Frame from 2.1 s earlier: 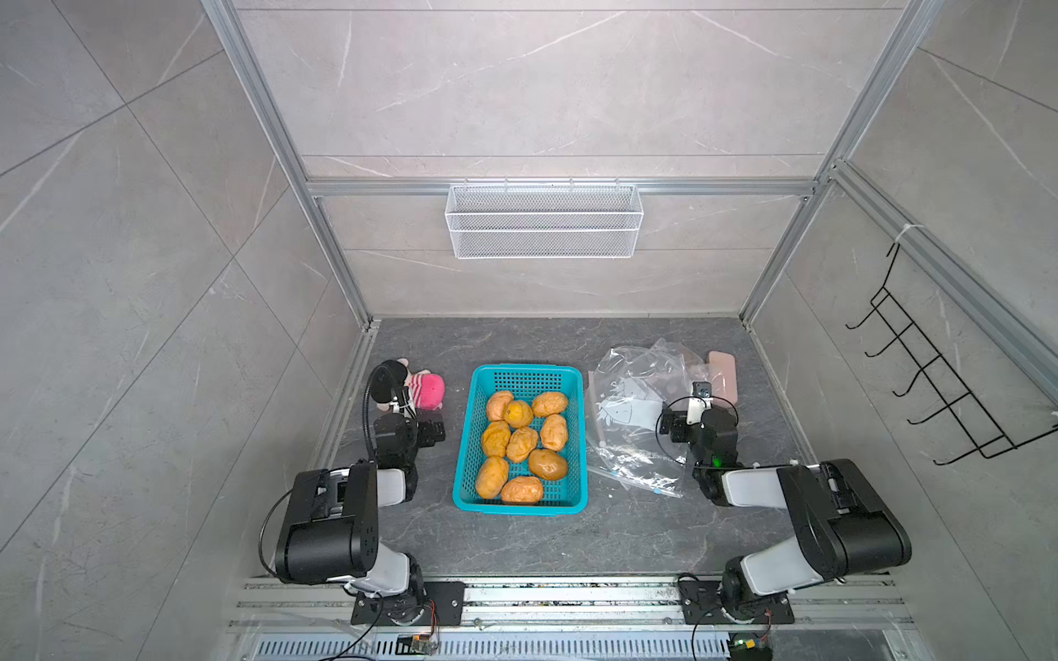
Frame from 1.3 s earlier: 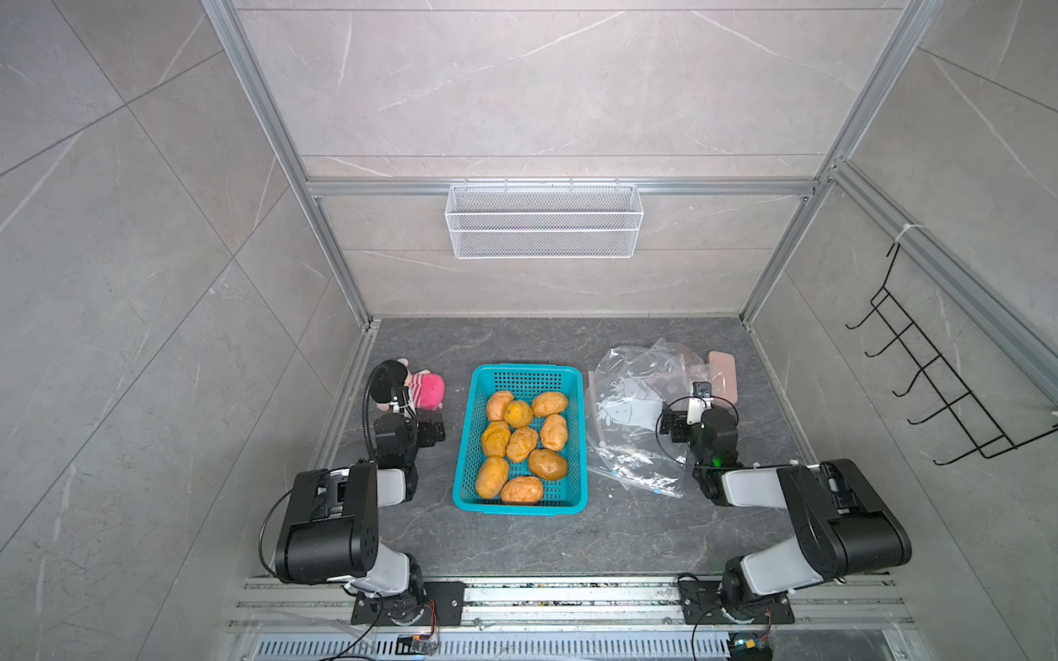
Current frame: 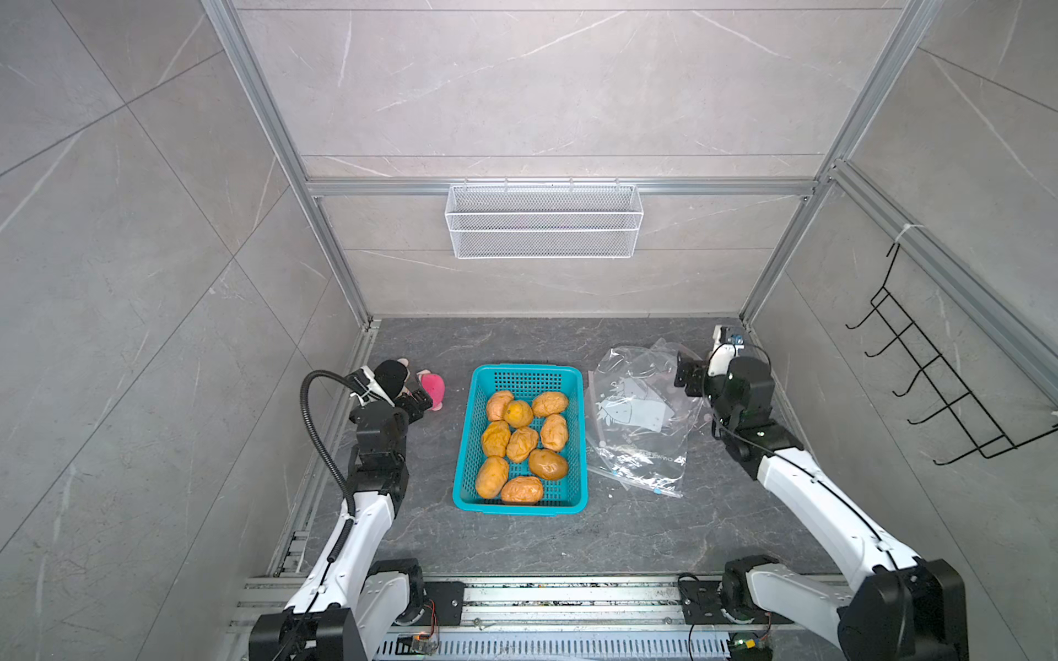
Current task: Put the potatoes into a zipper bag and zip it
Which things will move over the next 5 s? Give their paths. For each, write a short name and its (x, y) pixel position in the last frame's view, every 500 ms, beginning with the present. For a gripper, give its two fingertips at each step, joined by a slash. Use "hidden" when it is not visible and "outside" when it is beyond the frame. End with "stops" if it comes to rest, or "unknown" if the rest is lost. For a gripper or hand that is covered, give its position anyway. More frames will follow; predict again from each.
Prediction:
clear zipper bag with blue seal: (640, 420) (640, 420) (640, 420) (640, 420) (640, 420) (640, 420) (640, 420) (638, 416) (636, 415) (630, 402) (627, 398)
robot's left gripper: (374, 393)/(413, 374) (393, 406)/(434, 391) (404, 445)/(445, 432) (404, 446)/(444, 433) (404, 447)/(444, 434) (404, 447)/(444, 434) (405, 447)/(446, 435) (407, 447)/(448, 436) (406, 447)/(447, 436) (407, 447)/(448, 436) (440, 442)/(471, 436)
robot's right gripper: (678, 353)/(719, 355) (638, 437)/(667, 416) (626, 482)/(636, 461) (605, 477)/(613, 458) (605, 470)/(614, 450) (631, 486)/(640, 462) (631, 492)/(637, 472) (629, 482)/(631, 475) (631, 476)/(631, 475) (646, 436)/(647, 436) (643, 423)/(644, 423)

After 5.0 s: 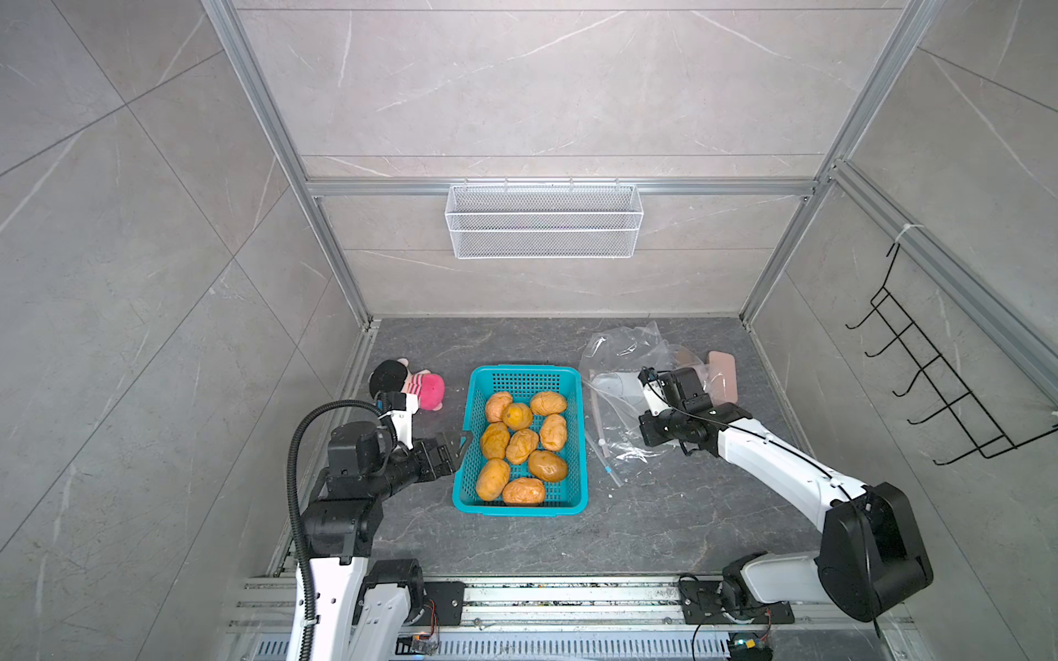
clear zipper bag with blue seal: (627, 398) (623, 390) (622, 387) (620, 383) hidden hidden (341, 411) (436, 436) stops
robot's left gripper: (440, 442)/(471, 436) (532, 416)/(563, 422) (599, 396)/(634, 404) (607, 384)/(631, 386) (610, 389)/(611, 389) (521, 320)/(521, 320) (362, 355)/(362, 355) (471, 434)/(471, 434) (482, 428)/(482, 428) stops
robot's right gripper: (643, 423)/(644, 423) (636, 403)/(636, 403) (637, 405)/(637, 405) (636, 406)/(637, 406) (634, 406)/(634, 406) (637, 383)/(654, 377) (627, 387)/(641, 385) (551, 423)/(566, 418) (480, 426)/(500, 421) (486, 413)/(505, 409) (486, 418)/(487, 418)

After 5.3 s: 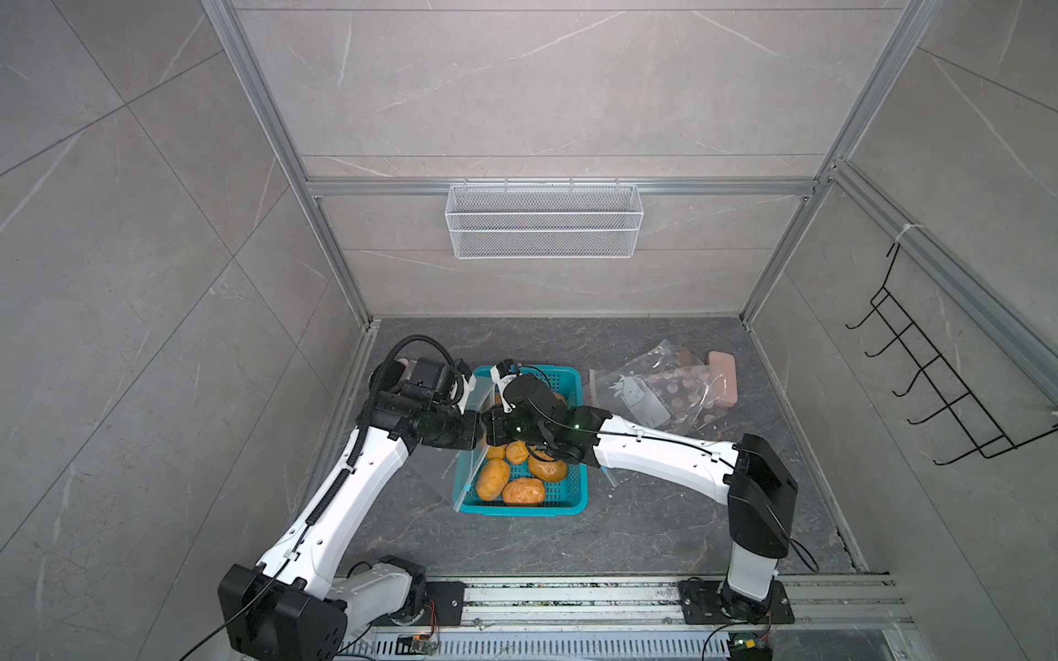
small round potato: hidden hidden hidden hidden hidden hidden hidden hidden (517, 416) (500, 416) (483, 415)
robot's left gripper: (470, 435)/(481, 435) (462, 444)/(463, 444) (442, 424)/(442, 424) (439, 416)/(440, 416) (445, 414)/(445, 414) (445, 418)/(445, 418) (445, 420)/(445, 420) (443, 421)/(444, 421) stops
robot's right gripper: (482, 417)/(483, 417) (480, 417)/(481, 416) (480, 415)/(481, 415) (474, 420)/(481, 418) (463, 426)/(481, 417) (474, 425)/(497, 409) (500, 408)/(528, 397) (497, 415)/(525, 402) (504, 416)/(526, 406) (509, 407)/(529, 398) (466, 407)/(480, 398)

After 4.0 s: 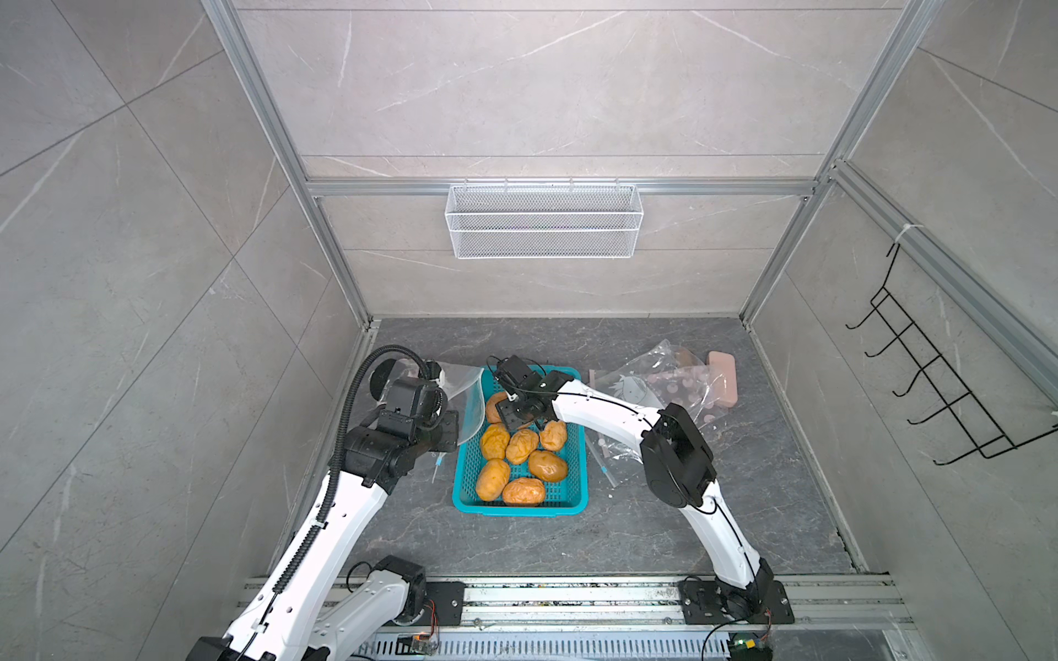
clear zipper bag with blue seal: (436, 416) (437, 418) (438, 420) (438, 424) (437, 429) (438, 433) (439, 437) (439, 440) stops
small round potato: (517, 416) (500, 416) (483, 415) (468, 420) (460, 430) hidden hidden hidden hidden hidden hidden
robot's right gripper: (504, 416)/(526, 406) (509, 407)/(529, 398) (466, 407)/(480, 398) (460, 411)/(476, 404) (466, 408)/(488, 396) (495, 433)/(519, 419) (505, 446)/(531, 429) (514, 456)/(529, 428) (518, 448)/(524, 420) (517, 455)/(519, 430) (519, 457)/(522, 431)

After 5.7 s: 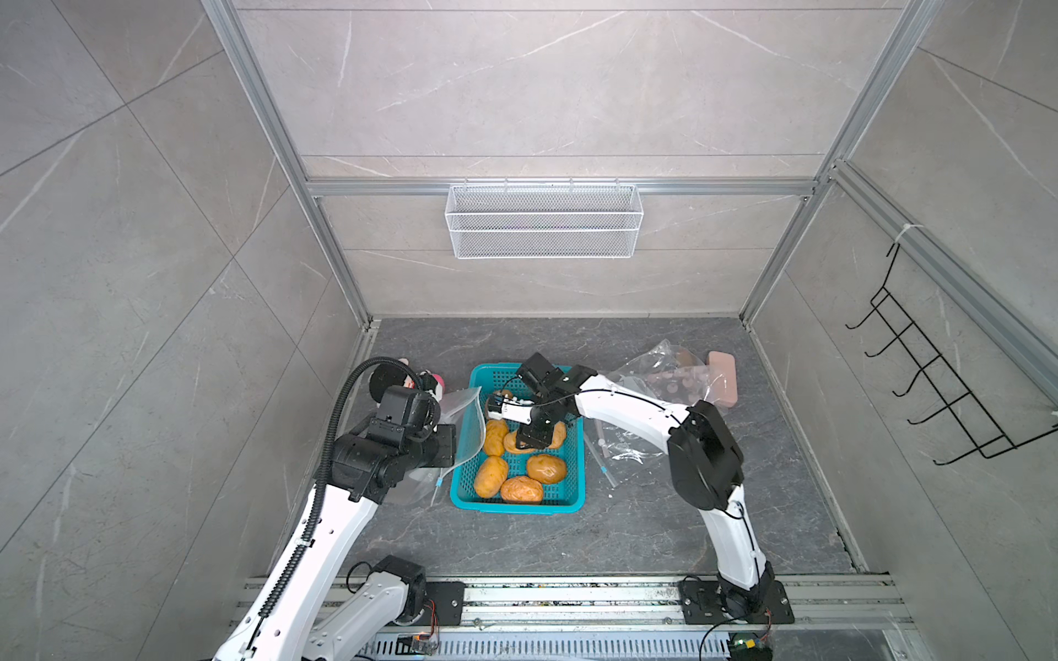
oval yellow potato: (519, 441) (501, 440) (483, 438) (462, 444) (440, 454) (417, 466) (407, 476) stops
robot's right gripper: (519, 446)/(523, 429) (509, 427)/(517, 412) (475, 427)/(485, 419) (465, 434)/(477, 429) (459, 423)/(478, 421) (460, 420)/(483, 419) (507, 429)/(531, 414) (536, 466)/(554, 442) stops

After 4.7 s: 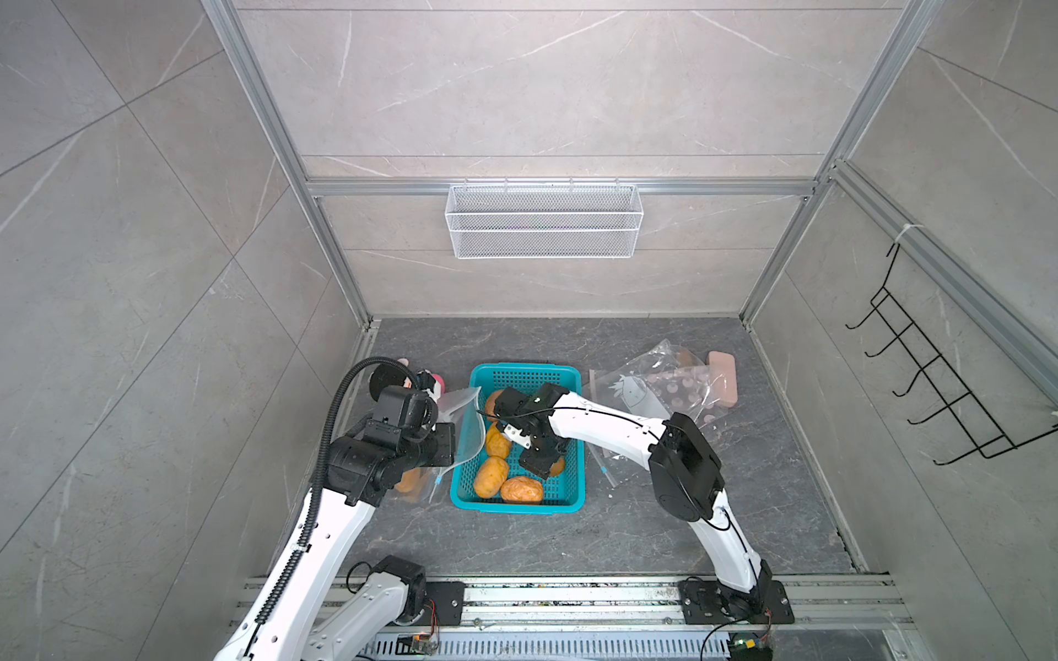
large brownish potato: (544, 461) (542, 458) (535, 440) (521, 422) (489, 409) (477, 423) (466, 433) (460, 428) hidden hidden hidden
robot's left gripper: (445, 438)/(446, 438) (445, 439)/(445, 439) (444, 439)/(445, 439) (444, 440)/(445, 440) (444, 440)/(445, 440) (444, 440)/(444, 440) (444, 439)/(445, 439) (444, 439)/(445, 439) (443, 435)/(443, 435) (440, 436)/(440, 436) (425, 428)/(425, 428)
robot's right gripper: (540, 473)/(554, 449) (536, 466)/(551, 444) (533, 453)/(548, 435) (523, 435)/(540, 419) (483, 422)/(494, 408) (464, 435)/(475, 424) (465, 440)/(478, 431) (457, 438)/(472, 428) (454, 434)/(472, 422) (450, 434)/(467, 422) (469, 431)/(482, 411)

